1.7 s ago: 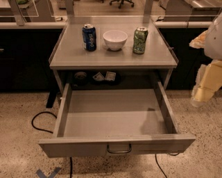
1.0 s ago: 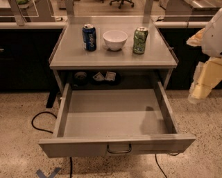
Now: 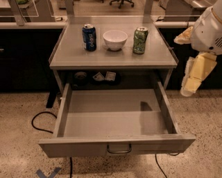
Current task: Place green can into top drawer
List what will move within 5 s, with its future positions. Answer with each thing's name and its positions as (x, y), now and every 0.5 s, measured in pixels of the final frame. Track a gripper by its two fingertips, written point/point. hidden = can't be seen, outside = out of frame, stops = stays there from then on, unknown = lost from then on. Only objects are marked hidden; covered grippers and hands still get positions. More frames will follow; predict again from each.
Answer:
robot gripper: (185, 93)/(175, 40) (172, 90)/(170, 46) (159, 86)/(165, 51) (153, 85)/(158, 54) (143, 74)/(153, 46) (132, 60)/(149, 35) (131, 57)/(150, 33) (130, 53)/(150, 28) (131, 45)/(155, 19) (131, 45)/(154, 21) (130, 45)/(152, 22)

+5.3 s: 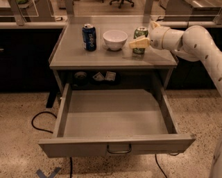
green can: (140, 41) (140, 41) (139, 41) (137, 42) (137, 42) (144, 47) (152, 53) (152, 65) (151, 77) (150, 87) (147, 93)
robot gripper: (130, 45)/(152, 23) (127, 49)/(151, 30) (130, 46)/(146, 32) (131, 43)/(141, 34) (131, 43)/(141, 33) (137, 49)/(148, 37) (143, 56)/(157, 42) (143, 67)/(157, 54) (143, 79)/(157, 66) (142, 89)/(155, 76) (139, 97)/(153, 84)

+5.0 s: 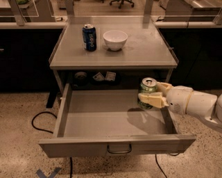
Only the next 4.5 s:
green can: (147, 93) (142, 98) (139, 99) (138, 98) (137, 99) (135, 101) stops
robot gripper: (139, 97)/(153, 84) (134, 101)/(147, 89) (132, 102)/(143, 90) (132, 101)/(142, 88) (131, 103)/(140, 89) (129, 105)/(138, 92) stops

